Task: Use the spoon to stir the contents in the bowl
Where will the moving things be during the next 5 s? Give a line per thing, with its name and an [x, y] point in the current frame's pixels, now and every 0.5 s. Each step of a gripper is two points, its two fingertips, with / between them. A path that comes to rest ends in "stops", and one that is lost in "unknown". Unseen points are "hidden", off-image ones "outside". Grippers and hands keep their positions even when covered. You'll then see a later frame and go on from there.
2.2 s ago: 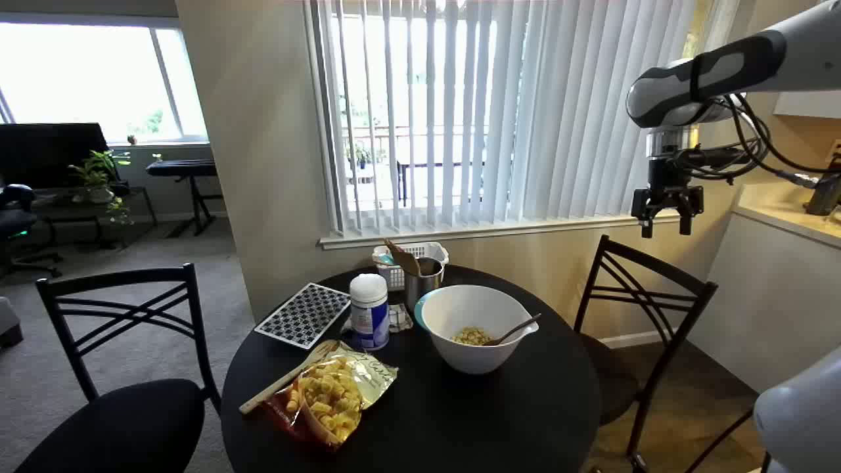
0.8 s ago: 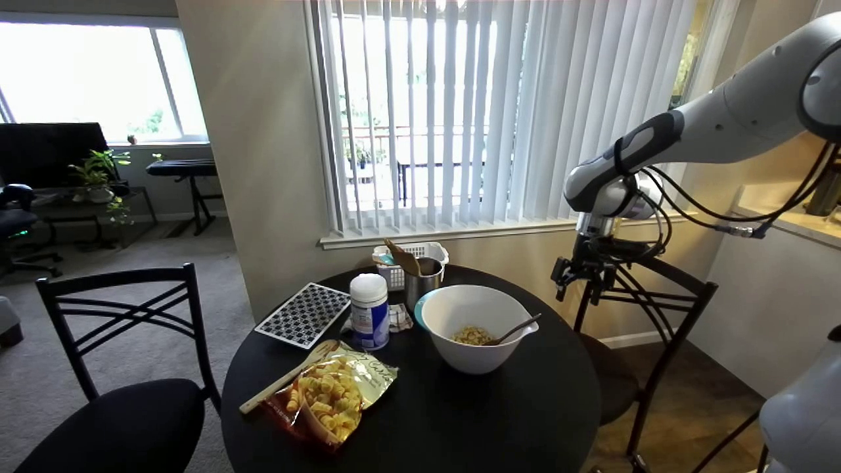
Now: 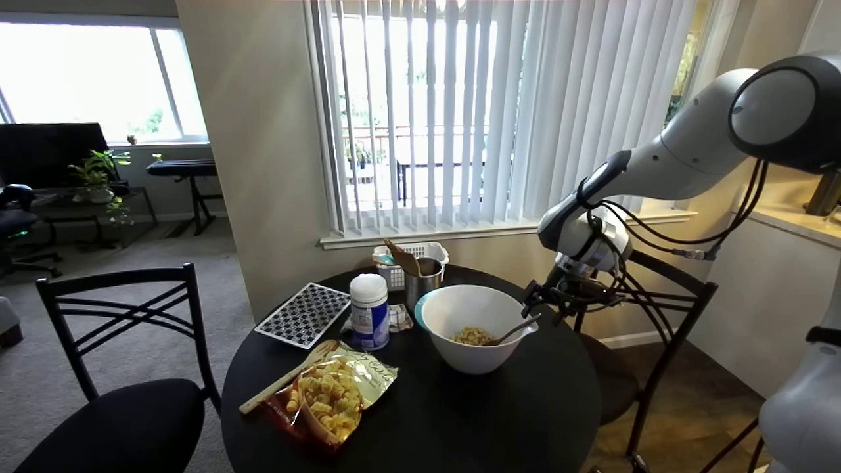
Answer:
dark wooden spoon: [509, 334] [509, 334] [509, 334] [510, 333] [512, 333] [511, 324] [507, 310] [509, 307] [513, 322] [513, 334] [510, 339]
gripper: [553, 325]/[525, 317] [549, 321]/[523, 311] [542, 322]/[527, 315] [545, 321]/[542, 319] [543, 319]/[541, 317] [541, 298]/[539, 297] [522, 272]/[519, 272] [515, 271]/[513, 272] [523, 300]/[521, 301] [533, 314]/[531, 316] [532, 317]/[531, 318]

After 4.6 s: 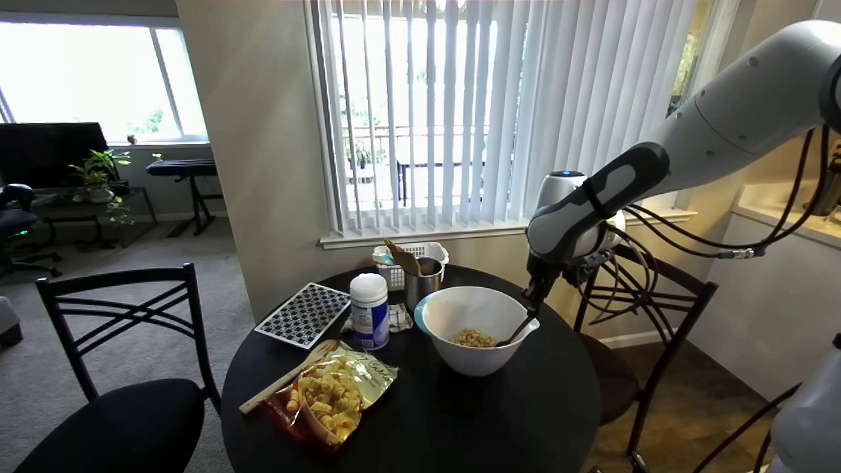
dark wooden spoon: [513, 336] [510, 340] [507, 341] [496, 342] [472, 335] [471, 319] [491, 314] [516, 312] [526, 318] [532, 325] [532, 325]
gripper: [533, 315]/[532, 316] [531, 319]/[530, 320] [523, 323]/[522, 324] [509, 326]/[507, 328] [484, 317]/[483, 319] [475, 296]/[473, 297] [494, 273]/[492, 274] [523, 278]/[521, 279] [557, 316]/[556, 318] [572, 332]/[570, 333] [571, 332]/[570, 333]

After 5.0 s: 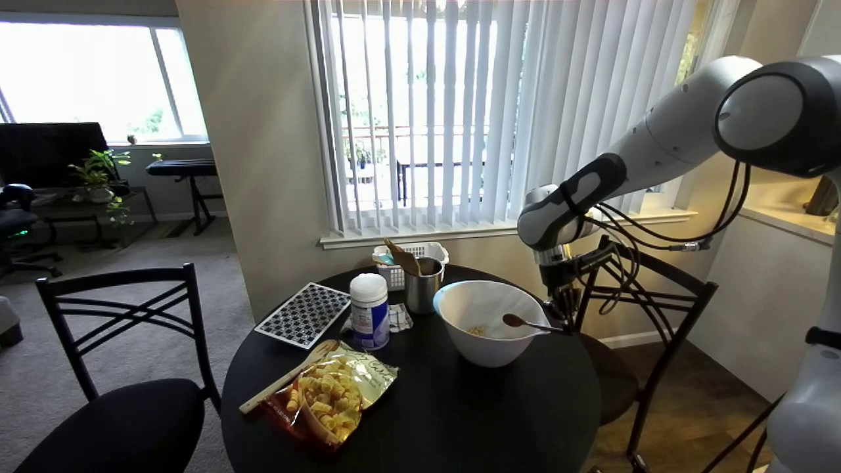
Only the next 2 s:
dark wooden spoon: [532, 325] [531, 328] [528, 332] [510, 332] [509, 332]
gripper: [571, 332]/[570, 333] [562, 314]/[561, 315] [554, 308]/[553, 310] [544, 312]/[543, 313] [546, 310]/[538, 316]

